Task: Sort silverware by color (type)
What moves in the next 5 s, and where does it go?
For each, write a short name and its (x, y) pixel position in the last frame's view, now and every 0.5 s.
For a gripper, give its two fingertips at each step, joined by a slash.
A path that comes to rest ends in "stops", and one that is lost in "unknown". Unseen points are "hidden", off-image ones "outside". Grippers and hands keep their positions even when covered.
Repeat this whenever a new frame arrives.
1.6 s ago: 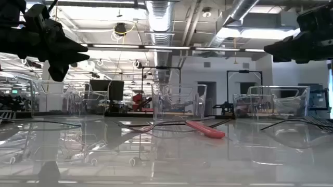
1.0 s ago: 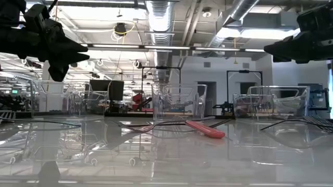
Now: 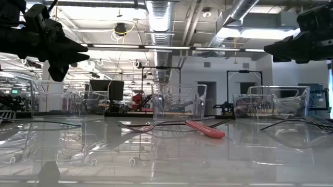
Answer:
blue metal fork: (325, 122) (325, 122) (325, 122) (325, 122) (325, 122) (325, 122) (325, 122) (325, 122) (325, 122) (325, 122) (321, 112)
robot's left gripper: (88, 56)/(87, 50) (88, 56)/(87, 50) (85, 52)/(85, 45) (87, 4)/outside (101, 0)/outside (108, 17)/(105, 11) (109, 32)/(105, 27) (121, 46)/(115, 40) (130, 40)/(124, 31) (131, 41)/(126, 32) (123, 49)/(119, 39)
robot's right gripper: (266, 51)/(264, 51) (266, 51)/(264, 51) (265, 50)/(264, 50) (265, 6)/(264, 8) outside outside outside (305, 56)/(301, 60) outside outside outside

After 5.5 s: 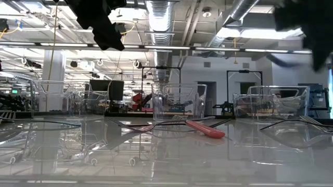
blue metal fork: (302, 63) (258, 42) (267, 76) (261, 91) (256, 105) (256, 112) stops
robot's left gripper: (122, 47)/(117, 37) (120, 44)/(113, 33) (130, 44)/(128, 34) (129, 46)/(130, 34) (128, 45)/(129, 32) (128, 45)/(128, 33) (130, 46)/(128, 36) (84, 83)/(85, 74) outside outside outside
robot's right gripper: (311, 70)/(311, 70) (248, 40)/(249, 40) (257, 76)/(257, 76) (254, 96)/(255, 96) (254, 94)/(259, 93) (251, 67)/(258, 67) (255, 16)/(261, 25) outside outside outside outside

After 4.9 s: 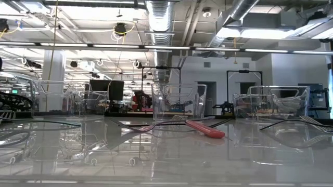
red-handled fork: hidden hidden hidden hidden hidden hidden (112, 3) (115, 4) (119, 6) (124, 8) (124, 8)
robot's left gripper: outside outside outside outside outside outside outside outside (120, 4)/(120, 4) (121, 7)/(121, 7) (120, 7)/(120, 7)
robot's right gripper: outside outside outside outside outside outside outside outside/(172, 9) outside/(170, 13) outside/(172, 14) (171, 2)/(172, 10)

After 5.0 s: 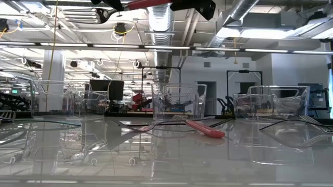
red-handled fork: (124, 8) (125, 11) (126, 12) (131, 23) (146, 34) (173, 49) (180, 79) (180, 106) (180, 117) stops
robot's left gripper: (120, 7)/(120, 7) (121, 11)/(121, 11) (121, 13)/(121, 13) (122, 14)/(122, 14) (124, 2)/(123, 0) outside outside outside outside outside outside
robot's right gripper: (171, 2)/(172, 10) outside/(173, 4) outside/(175, 8) (176, 9)/(176, 12) (185, 29)/(186, 31) (199, 39)/(201, 40) (191, 63)/(192, 64) (182, 75)/(191, 78) (184, 51)/(196, 58) (225, 9)/(230, 23) outside/(214, 7)

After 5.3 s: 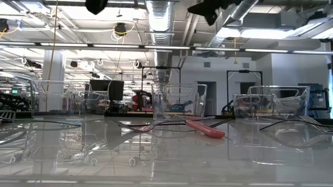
black metal fork: (299, 122) (299, 122) (299, 122) (299, 122) (299, 122) (299, 122) (299, 122) (308, 116) (319, 109) hidden hidden
robot's left gripper: outside (172, 6)/outside (177, 15)/outside (157, 48)/(158, 32) (150, 58)/(147, 50) (117, 60)/(117, 53) (116, 50)/(116, 39) (119, 49)/(116, 37) (144, 22)/outside outside outside
robot's right gripper: outside/(188, 8) outside/(173, 2) outside/(172, 11) (216, 7)/(216, 27) (297, 39)/(298, 49) (309, 75)/(303, 82) (305, 99)/(294, 102) (328, 143)/(320, 139) (320, 113)/(320, 113) outside/(234, 2) outside

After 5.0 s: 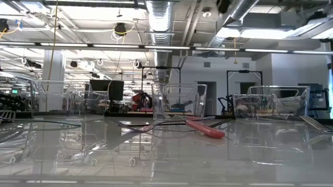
black metal fork: hidden hidden hidden (178, 2) (180, 2) (153, 6) (108, 37) (80, 71) (76, 87) (77, 97) (77, 108)
robot's left gripper: outside outside outside outside outside outside (104, 43)/(104, 43) (79, 73)/(79, 73) (74, 90)/(74, 90) (70, 95)/(73, 95) (75, 80)/(82, 80)
robot's right gripper: outside outside outside outside outside outside outside/(184, 9) outside/(183, 8) outside/(187, 2) outside/(191, 7) outside/(191, 10)

